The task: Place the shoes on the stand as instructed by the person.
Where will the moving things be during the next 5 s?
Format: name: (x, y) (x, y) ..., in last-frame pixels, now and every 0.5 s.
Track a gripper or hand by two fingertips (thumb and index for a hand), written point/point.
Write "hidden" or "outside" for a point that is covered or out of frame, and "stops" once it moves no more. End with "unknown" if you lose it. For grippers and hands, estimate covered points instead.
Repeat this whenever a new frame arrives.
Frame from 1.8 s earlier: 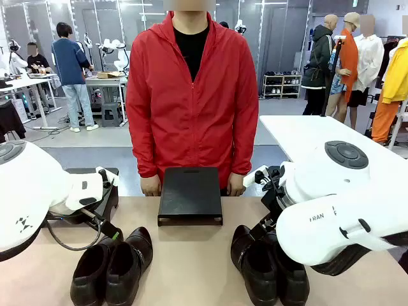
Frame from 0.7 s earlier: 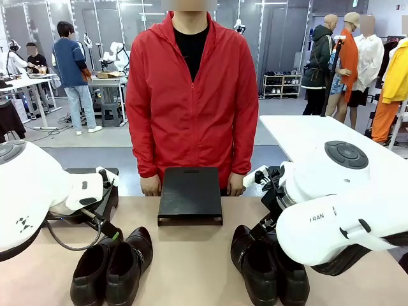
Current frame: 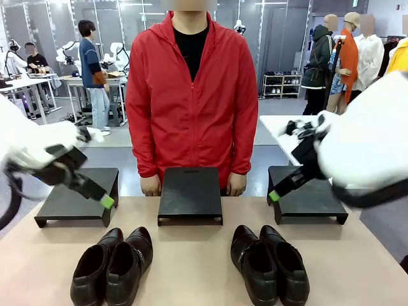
hand on the left: (159, 193)/(156, 198) (160, 193)/(157, 198) (160, 192)/(157, 197) (154, 166)/(149, 170) (139, 103)/(133, 104) (126, 63)/(117, 64) (122, 116)/(107, 123) (120, 158)/(99, 170) (118, 156)/(97, 167) (122, 152)/(101, 161) (122, 147)/(99, 155)
hand on the right: (228, 193)/(233, 197) (228, 193)/(233, 197) (228, 194)/(232, 198) (229, 195)/(234, 199) (234, 195)/(239, 199) (236, 196)/(241, 200) (229, 195)/(233, 197) (223, 194)/(228, 195) (221, 194)/(226, 198) (227, 193)/(231, 197) (233, 194)/(238, 198)
robot's left gripper: (110, 205)/(92, 195) (28, 166)/(27, 177) outside outside outside outside outside outside outside (35, 195)/(14, 212) (78, 233)/(43, 236)
robot's right gripper: (294, 184)/(273, 196) (354, 178)/(349, 173) outside outside stops

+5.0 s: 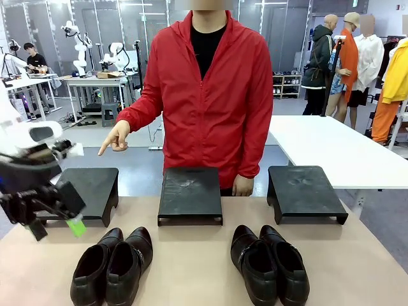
pair of black leather shoes: (111, 267) (111, 267) (111, 267) (111, 267) (111, 267) (111, 267) (110, 267) (94, 241) (68, 212) (52, 196) (54, 197)
robot's left gripper: (78, 233)/(43, 236) (104, 256)/(66, 259) (117, 257)/(80, 261) (124, 261)/(89, 265) (121, 269)/(97, 271) (110, 275)/(107, 276) (110, 273)/(107, 274) (91, 244)/(89, 244) (55, 206)/(52, 205) (43, 200)/(41, 200) (45, 206)/(42, 205)

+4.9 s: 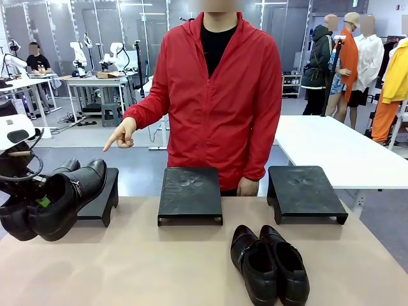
pair of black leather shoes: (52, 200) (59, 188) (67, 180) (74, 177) (77, 178) (79, 180) (79, 181) stops
hand on the left: (128, 143)/(104, 150) (128, 142)/(104, 149) (126, 138)/(102, 145) (125, 135)/(100, 141) (125, 135)/(100, 142) (125, 135)/(100, 142) (125, 135)/(101, 142) (126, 135)/(102, 142) (132, 141)/(117, 146) (152, 170)/(148, 175) (162, 190)/(158, 195)
robot's left gripper: (45, 205)/(42, 205) (46, 196)/(43, 196) (62, 186)/(60, 186) (69, 184)/(67, 183) (73, 183)/(71, 183) (74, 186)/(72, 185) (81, 185)/(66, 183) (82, 179)/(63, 178) (84, 176)/(60, 174) stops

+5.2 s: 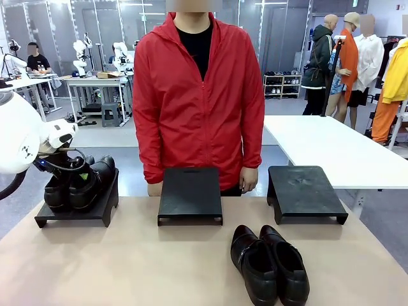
hand on the left: (162, 194)/(158, 198) (161, 193)/(158, 198) (162, 192)/(158, 197) (162, 191)/(159, 197) (162, 191)/(158, 196) (163, 193)/(159, 198) (159, 193)/(154, 200) (147, 194)/(143, 201) (154, 194)/(150, 201) (160, 193)/(156, 200) (162, 193)/(159, 199)
hand on the right: (241, 188)/(244, 193) (238, 189)/(241, 193) (237, 190)/(240, 194) (239, 188)/(242, 192) (245, 160)/(250, 161) (280, 24)/(286, 20) (261, 143)/(277, 154) (253, 139)/(271, 151) (257, 135)/(274, 148) (258, 136)/(274, 150) (259, 137)/(274, 152)
robot's left gripper: (85, 177)/(60, 175) (70, 155)/(48, 158) outside outside outside outside stops
robot's right gripper: outside outside outside outside outside outside outside outside outside (374, 180)/(370, 170) (332, 191)/(310, 189)

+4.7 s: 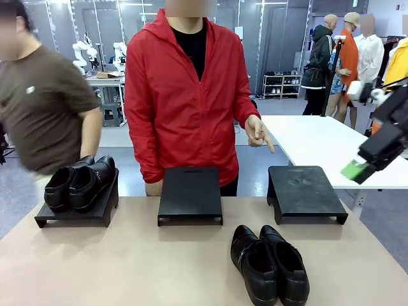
pair of black leather shoes: (270, 266) (270, 266) (270, 266) (270, 266) (270, 266) (270, 266) (270, 266) (269, 266) (271, 255) (301, 217) (323, 196)
robot's right gripper: (355, 182)/(345, 176) (320, 202)/(293, 202) (308, 227)/(275, 230) (295, 244)/(262, 249) (289, 255)/(257, 260) (287, 263)/(255, 269) (271, 276)/(270, 277) (274, 275)/(267, 276) (273, 270)/(270, 271) (302, 219)/(299, 219) (333, 197)/(330, 197)

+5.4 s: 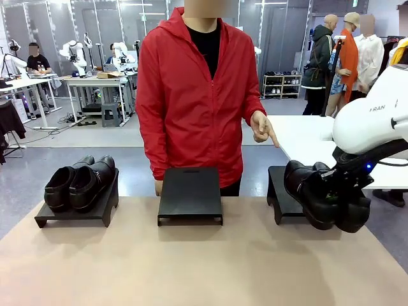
pair of black leather shoes: (327, 196) (323, 192) (308, 177) (303, 178) (303, 179) (302, 182) stops
hand on the left: (164, 192)/(161, 198) (164, 192)/(161, 198) (164, 192)/(161, 198) (164, 192)/(161, 198) (164, 192)/(161, 198) (164, 191)/(161, 197) (164, 191)/(161, 196) (164, 191)/(161, 196) (164, 191)/(161, 196) (166, 189)/(162, 195) (169, 185)/(165, 190)
hand on the right: (262, 131)/(278, 147) (263, 129)/(279, 145) (263, 126)/(280, 142) (263, 125)/(281, 142) (263, 127)/(280, 143) (263, 128)/(279, 145) (263, 128)/(279, 146) (262, 129)/(278, 146) (255, 146)/(267, 156) (249, 173)/(254, 175) (252, 180)/(257, 182)
robot's right gripper: (333, 201)/(330, 201) (328, 197)/(325, 197) (312, 182)/(310, 182) (307, 182)/(305, 182) (308, 182)/(306, 182) (306, 187)/(304, 187) (314, 185)/(297, 185) (317, 181)/(296, 179) (321, 179)/(295, 177) stops

